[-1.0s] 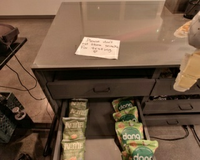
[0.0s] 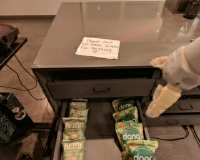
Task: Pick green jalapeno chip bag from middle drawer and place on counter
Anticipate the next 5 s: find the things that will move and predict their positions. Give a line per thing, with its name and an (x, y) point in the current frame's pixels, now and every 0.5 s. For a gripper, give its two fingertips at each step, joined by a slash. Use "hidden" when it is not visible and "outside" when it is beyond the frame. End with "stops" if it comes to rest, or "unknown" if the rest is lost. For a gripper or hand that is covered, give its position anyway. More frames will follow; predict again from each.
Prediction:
green Kettle jalapeno chip bag: (73, 151) (73, 151) (73, 151) (73, 151) (73, 151) (73, 151) (73, 151) (73, 151) (73, 151) (71, 153) (71, 155)
robot gripper with yellow fingers: (151, 63)/(148, 115) (135, 77)/(130, 124) (127, 86)/(123, 132) (113, 100)/(110, 145) (97, 117)/(93, 155) (95, 119)/(92, 156) (89, 126)/(89, 159) (82, 131)/(85, 159) (76, 136)/(80, 159) (73, 138)/(78, 159) (71, 141)/(77, 159)

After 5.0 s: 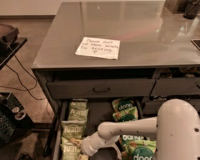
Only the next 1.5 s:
green Kettle jalapeno chip bag: (71, 155) (70, 156) (71, 152) (72, 148)
robot gripper with yellow fingers: (71, 141)/(77, 159) (73, 147)/(76, 159) (75, 145)/(76, 155) (76, 140)/(76, 151)

